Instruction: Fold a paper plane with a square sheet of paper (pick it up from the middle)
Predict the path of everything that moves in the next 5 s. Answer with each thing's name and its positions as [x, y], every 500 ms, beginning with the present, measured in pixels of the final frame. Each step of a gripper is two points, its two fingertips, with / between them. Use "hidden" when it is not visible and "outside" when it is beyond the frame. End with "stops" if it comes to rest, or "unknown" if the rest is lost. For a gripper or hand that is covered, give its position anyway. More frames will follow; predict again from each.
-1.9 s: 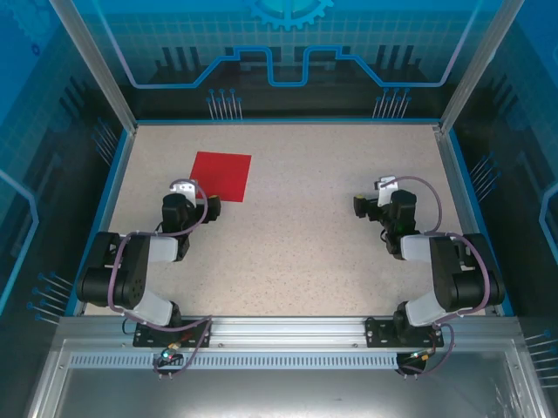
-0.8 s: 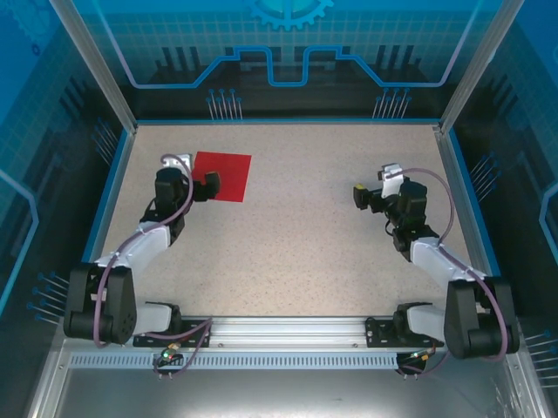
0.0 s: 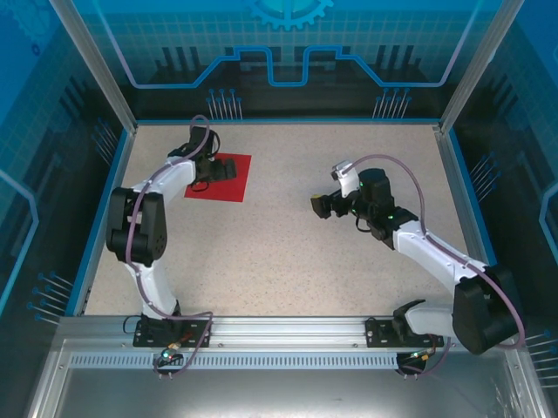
red square paper sheet: [219, 176] [219, 176] [219, 176] [221, 181] [226, 187] [233, 193] [242, 202] [264, 220] [293, 242] stops
robot's left gripper: [201, 178]/[229, 173] [205, 180]/[232, 176] [211, 187]/[238, 184] [218, 194]/[245, 191] [237, 215]/[265, 214] [220, 201]/[248, 198] [222, 205]/[249, 203] [246, 225]/[274, 226] [276, 248]/[306, 246] [253, 231]/[283, 228] [233, 240]/[260, 236]
robot's right gripper: [315, 197]/[340, 183] [307, 192]/[333, 178] [307, 193]/[333, 179] [307, 193]/[333, 180] [310, 193]/[337, 180] [311, 197]/[338, 184] [313, 196]/[340, 183] [315, 201]/[342, 189] [328, 221]/[354, 212] [316, 240]/[342, 237] [295, 233]/[326, 232]

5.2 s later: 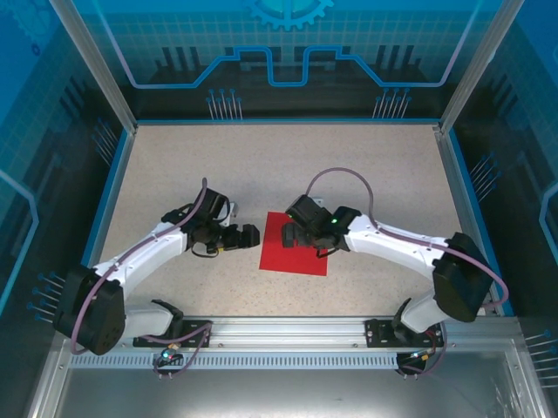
red square paper sheet: [296, 244] [296, 244] [296, 244] [296, 244] [296, 244] [295, 243] [294, 241] [288, 233] [278, 222] [283, 236] [288, 243]
robot's left gripper: [230, 246]/[256, 242] [229, 248]/[255, 243] [228, 249]/[254, 244] [228, 251]/[254, 246] [228, 251]/[254, 246] [228, 252]/[255, 247] [228, 253]/[255, 247] [228, 252]/[255, 247] [221, 244]/[248, 238] [229, 237]/[253, 229] [255, 238]/[275, 231]
robot's right gripper: [290, 236]/[322, 235] [279, 238]/[310, 236] [281, 239]/[310, 242] [284, 243]/[312, 246] [284, 243]/[310, 246] [285, 242]/[309, 245] [288, 240]/[303, 241] [291, 236]/[300, 237] [275, 223]/[284, 225] [284, 236]/[291, 239] [290, 241]/[297, 244]

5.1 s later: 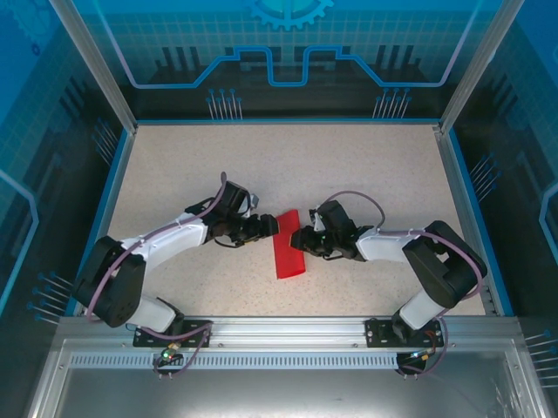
robot's left gripper: [258, 238]/[277, 232] [271, 240]/[283, 236] [278, 246]/[285, 244] [282, 247]/[289, 245] [284, 247]/[291, 245] [286, 246]/[294, 244] [286, 245]/[295, 243] [282, 241]/[291, 239] [272, 233]/[282, 231] stops
robot's right gripper: [291, 243]/[298, 245] [294, 245]/[301, 247] [294, 245]/[301, 248] [294, 244]/[304, 248] [300, 243]/[312, 245] [302, 244]/[313, 245] stops

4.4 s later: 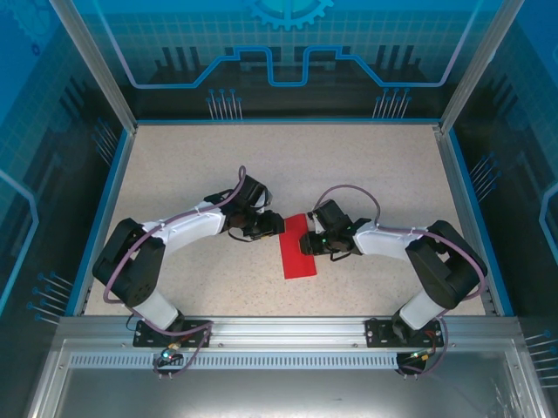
robot's left gripper: [272, 234]/[282, 231] [271, 235]/[282, 232] [271, 235]/[282, 233] [272, 237]/[282, 235] [273, 237]/[282, 234] [280, 241]/[287, 239] [281, 246]/[286, 245] [281, 248]/[286, 247] stops

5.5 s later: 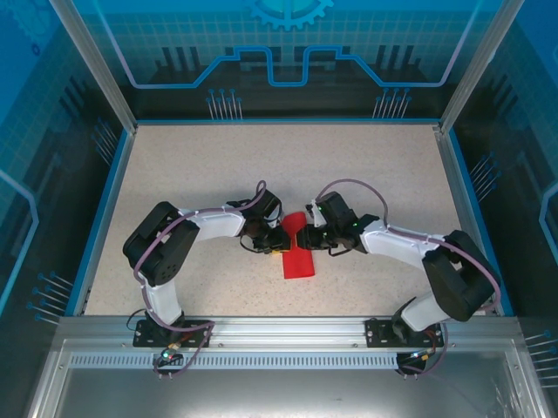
robot's right gripper: [298, 241]/[303, 241] [303, 246]/[307, 247] [305, 247]/[309, 247] [301, 240]/[305, 240] [307, 239]/[311, 239] [302, 229]/[305, 230] [307, 225]/[310, 226] [310, 218]/[313, 218] [301, 223]/[304, 223] [305, 221]/[308, 221] [315, 219]/[318, 220]

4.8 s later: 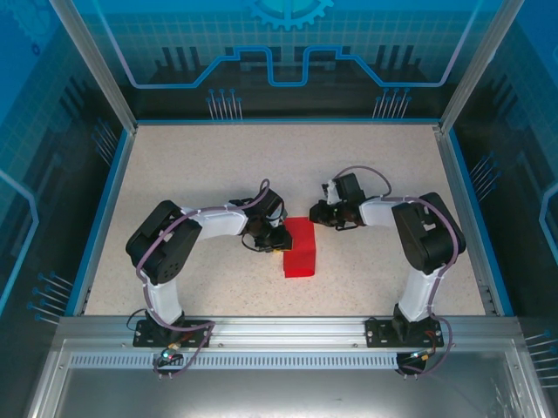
robot's right gripper: [310, 217]/[313, 218] [309, 228]/[311, 229] [305, 249]/[308, 249] [308, 253]/[311, 253] [304, 258]/[307, 258] [305, 261]/[307, 261] [315, 273]/[318, 273] [304, 266]/[306, 266] [308, 278]/[311, 278] [316, 270]/[319, 270] [310, 258]/[312, 259]

